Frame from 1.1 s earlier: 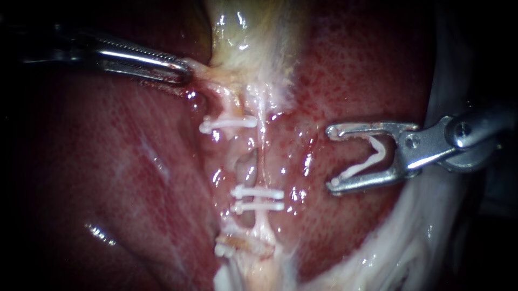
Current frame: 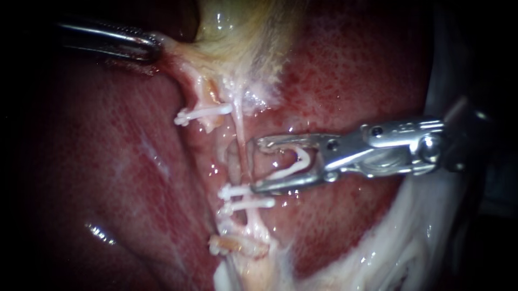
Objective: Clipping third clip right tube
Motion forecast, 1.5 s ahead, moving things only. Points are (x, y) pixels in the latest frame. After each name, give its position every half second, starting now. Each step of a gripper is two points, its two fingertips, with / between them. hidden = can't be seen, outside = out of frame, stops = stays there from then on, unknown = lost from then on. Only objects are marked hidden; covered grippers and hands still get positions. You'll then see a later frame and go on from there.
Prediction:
white surgical clip: (285, 162) (251, 160) (245, 151) (242, 149)
right gripper: (256, 143)/(252, 188) (222, 145)/(220, 181) (211, 137)/(213, 171) (210, 144)/(209, 161)

